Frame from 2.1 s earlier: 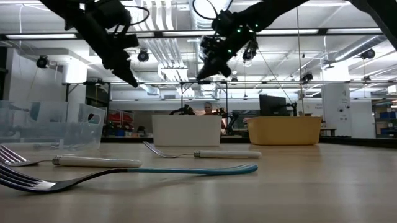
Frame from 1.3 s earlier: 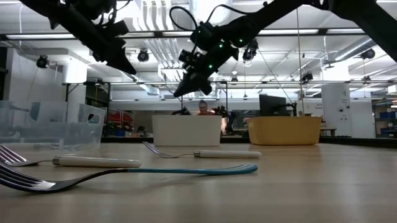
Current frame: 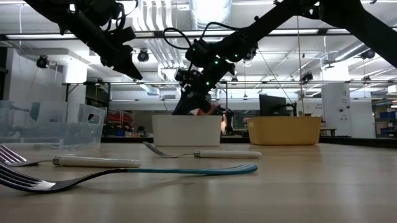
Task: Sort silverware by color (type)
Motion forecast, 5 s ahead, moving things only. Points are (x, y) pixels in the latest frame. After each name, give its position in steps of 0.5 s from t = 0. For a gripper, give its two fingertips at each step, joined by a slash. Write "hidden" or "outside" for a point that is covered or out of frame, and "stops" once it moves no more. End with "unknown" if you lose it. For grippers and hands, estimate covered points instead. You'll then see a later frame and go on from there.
robot's left gripper: (139, 79)/(141, 79) (140, 79)/(141, 79) (139, 79)/(141, 79) (139, 79)/(141, 79) (139, 79)/(141, 79) (139, 79)/(140, 80) (144, 78)/(145, 77) (153, 54)/(152, 51) (157, 24)/(156, 20) (165, 8)/(163, 2) (167, 13)/(166, 8)
robot's right gripper: (175, 114)/(175, 114) (175, 114)/(175, 114) (178, 115)/(178, 115) (180, 116)/(180, 116) (180, 117)/(180, 115) (183, 94)/(184, 94) (183, 82)/(184, 84) (220, 92)/(219, 94) (210, 125)/(210, 125) (218, 145)/(215, 145) (195, 170)/(194, 168)

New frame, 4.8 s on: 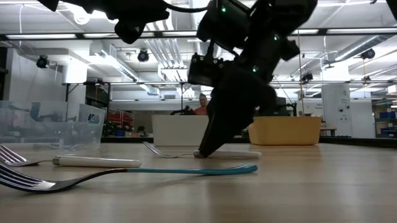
white-handled fork: (203, 154) (196, 153) (197, 153) (197, 153) (195, 151) (194, 148) (187, 147) (180, 151) (182, 147) (192, 132) (203, 91)
robot's left gripper: (167, 15)/(166, 9) (167, 13)/(166, 8) (166, 20)/(166, 16) (159, 45)/(158, 42) (159, 115)/(157, 114) (149, 141)/(147, 141) (142, 150)/(140, 151) (141, 150)/(139, 151) (140, 148)/(138, 149) (164, 111)/(162, 112) (175, 21)/(175, 19)
robot's right gripper: (204, 151)/(202, 151) (188, 169)/(188, 169) (185, 93)/(185, 93) (204, 88)/(204, 88) (211, 112)/(211, 113) (207, 129)/(207, 132) (189, 157)/(189, 157) (182, 160)/(182, 160) (181, 156)/(181, 155) (196, 136)/(196, 135) (201, 89)/(201, 89)

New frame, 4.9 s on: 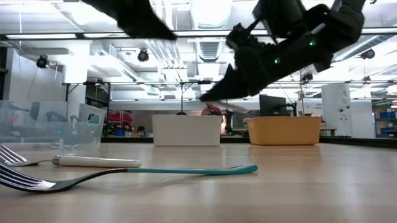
white-handled fork: (203, 100) (201, 56) (197, 37) (193, 18) (193, 17) (173, 24) (157, 98) (148, 152) (148, 153) (148, 153) (160, 153)
robot's left gripper: (175, 38)/(175, 37) outside (165, 13)/(167, 9) (180, 9)/outside (189, 10)/(192, 4) (189, 9)/(189, 9) (176, 34)/(176, 34) (163, 63)/(163, 63) (142, 109)/(142, 109) (132, 109)/(132, 109) (128, 114)/(128, 114)
robot's right gripper: (201, 99)/(202, 99) (198, 52)/(199, 53) (193, 16)/(194, 17) (189, 9)/(190, 10) (189, 10)/(190, 11) (185, 14)/(191, 17) (186, 26)/(193, 31) (196, 56)/(204, 61) (189, 66)/(190, 71) (150, 130)/(150, 130) (171, 153)/(171, 153)

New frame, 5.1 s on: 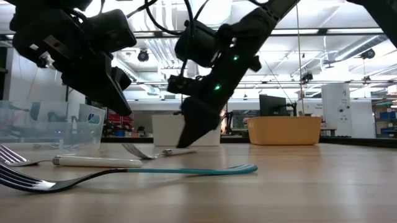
robot's left gripper: (128, 114)/(128, 114) (127, 114)/(127, 114) (129, 116)/(129, 116) (142, 125)/(142, 125) (157, 104)/(157, 104) (141, 110)/(141, 110) (144, 127)/(144, 127) (147, 164)/(147, 164) (162, 150)/(162, 150) (166, 119)/(166, 119) (170, 125)/(171, 124)
robot's right gripper: (181, 153)/(181, 153) (227, 144)/(227, 144) (223, 146)/(223, 146) (208, 151)/(208, 151) (210, 149)/(210, 149) (228, 122)/(228, 122) (224, 118)/(224, 118) (217, 114)/(217, 114) (212, 110)/(212, 110) (225, 120)/(225, 120) (232, 109)/(232, 109)

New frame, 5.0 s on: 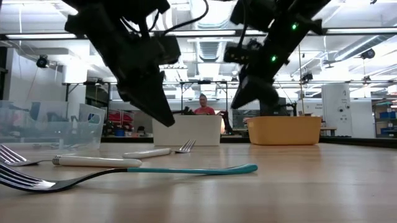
white-handled fork: (163, 152) (163, 152) (164, 152) (167, 151) (174, 147) (174, 147) (176, 133) (177, 120) (148, 67) (42, 50) (26, 90)
robot's left gripper: (170, 125)/(171, 124) (169, 144)/(174, 144) (168, 157)/(174, 159) (175, 155)/(176, 155) (182, 110)/(182, 110) (183, 129)/(183, 129) (181, 148)/(182, 150) (183, 146)/(183, 146) (154, 70)/(154, 70) (53, 62)/(53, 61) (29, 97)/(29, 96)
robot's right gripper: (232, 109)/(232, 109) (247, 60)/(247, 60) (251, 47)/(251, 47) stops

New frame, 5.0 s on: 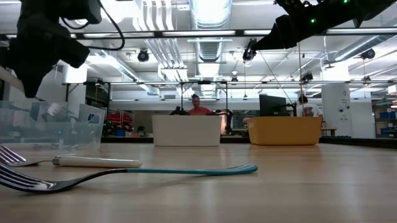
white-handled fork: (26, 90) (26, 95) (26, 100) (30, 108) (39, 132) (43, 146) stops
robot's left gripper: (29, 97)/(29, 96) (24, 102)/(24, 102) (30, 107)/(30, 106) (37, 116)/(37, 116) (35, 123)/(37, 122) (72, 106)/(73, 105) (154, 54)/(154, 52) (164, 61)/(163, 60) (170, 52)/(170, 52) (158, 62)/(157, 63) (153, 61)/(152, 61)
robot's right gripper: (251, 49)/(251, 49) (251, 49)/(251, 49) (251, 49)/(251, 49) (251, 49)/(251, 49) (251, 49)/(251, 49) (251, 49)/(251, 49) (251, 49)/(251, 49) (255, 63)/(255, 64) (375, 106)/(375, 106) outside outside

